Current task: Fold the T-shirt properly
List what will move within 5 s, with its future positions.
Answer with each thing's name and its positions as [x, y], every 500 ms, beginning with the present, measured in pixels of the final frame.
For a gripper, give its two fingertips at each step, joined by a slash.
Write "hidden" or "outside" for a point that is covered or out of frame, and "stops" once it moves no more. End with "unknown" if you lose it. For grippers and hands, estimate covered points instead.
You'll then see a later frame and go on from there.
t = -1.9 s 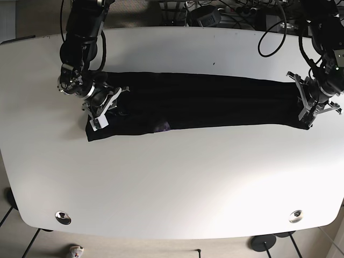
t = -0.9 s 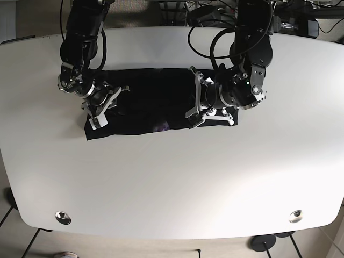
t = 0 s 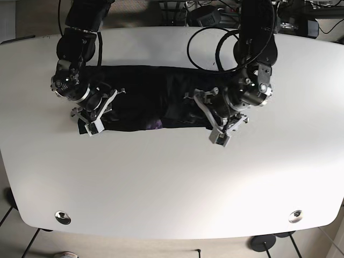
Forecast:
black T-shirt with purple and orange print: [156, 98] [156, 98] [156, 98] [151, 103] [165, 107] [177, 106] [177, 105] [177, 105] [183, 103] [189, 101] [190, 101]
robot's left gripper: [208, 129]/[192, 123] [218, 101]/[218, 101] [220, 99]/[220, 99] [213, 99]/[213, 99] [198, 102]/[197, 102] [198, 102]/[198, 102] [215, 115]/[215, 115] [269, 128]/[269, 128] [209, 155]/[209, 155] [235, 154]/[235, 154] [216, 98]/[216, 98]
robot's right gripper: [114, 119]/[111, 120] [86, 116]/[66, 111] [110, 105]/[92, 103] [105, 116]/[102, 116] [160, 118]/[158, 119] [180, 121]/[165, 122] [191, 126]/[166, 131] [183, 102]/[173, 106] [194, 85]/[186, 89] [170, 117]/[160, 121] [166, 136]/[157, 139]

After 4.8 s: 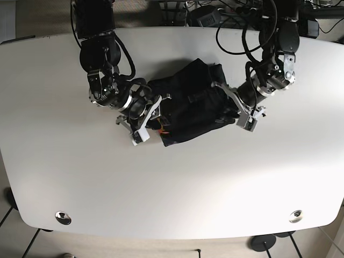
black T-shirt with purple and orange print: [190, 101] [189, 101] [183, 111] [185, 115] [195, 110] [198, 109] [201, 108] [286, 117] [322, 107] [339, 93] [343, 90]
robot's left gripper: [220, 122]/[220, 122] [214, 88]/[214, 88] [229, 109]/[229, 109] [204, 151]/[204, 151] [219, 188]/[207, 186] [225, 138]/[205, 140] [210, 119]/[191, 117] [297, 122]/[283, 118] outside/[331, 95] [343, 114]/[329, 107] [303, 150]/[285, 146]
robot's right gripper: [166, 124]/[158, 128] [168, 150]/[160, 151] [151, 137]/[143, 139] [138, 113]/[129, 115] [164, 100]/[155, 104] [161, 103]/[152, 107] [130, 117]/[121, 119] [130, 118]/[121, 120] [130, 118]/[121, 120] [124, 119]/[115, 120] [102, 116]/[92, 118]

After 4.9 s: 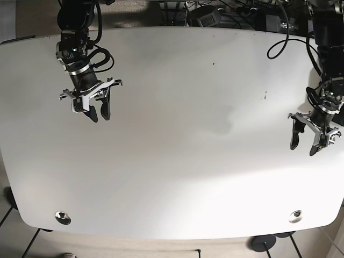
robot's left gripper: [312, 149]/[295, 143] [252, 95]/[231, 91] [243, 5]/[223, 2] outside [242, 1]/[227, 1] [243, 7]/[229, 7] [242, 5]/[227, 5] outside [269, 8]/[248, 6] [275, 63]/[252, 63] [271, 94]/[249, 95]
robot's right gripper: [106, 119]/[95, 121] [98, 75]/[88, 77] [86, 9]/[77, 10] outside [117, 11]/[110, 12] [113, 17]/[105, 18] [122, 8]/[114, 9] outside outside [84, 50]/[74, 52] [93, 122]/[72, 125]

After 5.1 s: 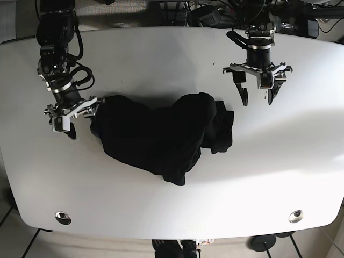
black T-shirt with print and white lettering: [162, 133] [162, 133] [162, 133] [162, 133] [161, 134] [155, 143] [127, 175] [100, 208] [111, 210] [109, 209] [136, 210]
robot's left gripper: [270, 97]/[249, 98] [270, 97]/[249, 97] [271, 98]/[250, 98] [272, 99]/[251, 98] [272, 98]/[251, 98] [286, 96]/[267, 100] [268, 106]/[247, 108] [258, 110]/[237, 111] [208, 149]/[189, 143] [166, 160]/[149, 152] [196, 161]/[178, 153]
robot's right gripper: [94, 137]/[74, 138] [109, 152]/[93, 151] [113, 150]/[96, 151] [107, 156]/[89, 157] [117, 145]/[102, 143] [93, 166]/[92, 166] outside outside outside outside outside

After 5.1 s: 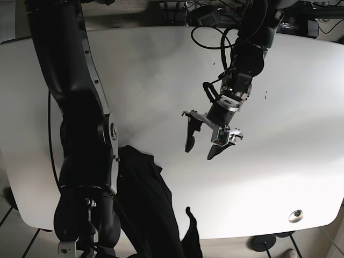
black T-shirt with print and white lettering: [142, 211] [181, 200] [176, 195] [170, 197] [170, 204] [174, 228] [147, 196] [150, 147] [162, 125] [168, 116] [173, 110]
robot's left gripper: [212, 158]/[193, 151] [228, 129]/[208, 124] [203, 144]/[185, 140] [187, 156]/[172, 152] [206, 182]/[205, 182] outside [243, 214]/[242, 214] [251, 136]/[250, 136] [253, 116]/[253, 116] [279, 129]/[256, 122] [279, 114]/[256, 103]
robot's right gripper: outside outside outside outside outside outside outside [55, 140]/[54, 140] [73, 68]/[72, 68] [88, 71]/[62, 70] [106, 114]/[79, 119]

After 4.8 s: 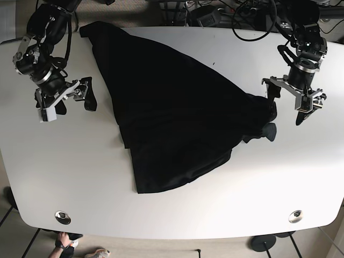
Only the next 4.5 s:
black T-shirt with print and white lettering: [172, 110] [176, 109] [176, 109] [175, 110] [140, 113] [134, 110] [134, 109] [130, 127] [124, 151] [140, 212]
robot's left gripper: [298, 125]/[273, 119] [287, 104]/[266, 95] [343, 105]/[321, 104] outside/[323, 101] [342, 109]/[320, 108] [327, 114]/[304, 111] [328, 113]/[305, 110] [327, 113]/[304, 109] [281, 115]/[258, 111] [247, 149]/[221, 140]
robot's right gripper: [92, 110]/[65, 112] [135, 112]/[109, 123] [208, 119]/[189, 142] [203, 123]/[185, 145] [137, 143]/[135, 144] [144, 157]/[121, 168] [151, 171]/[128, 178] [144, 161]/[142, 162] [137, 231]/[134, 233] outside

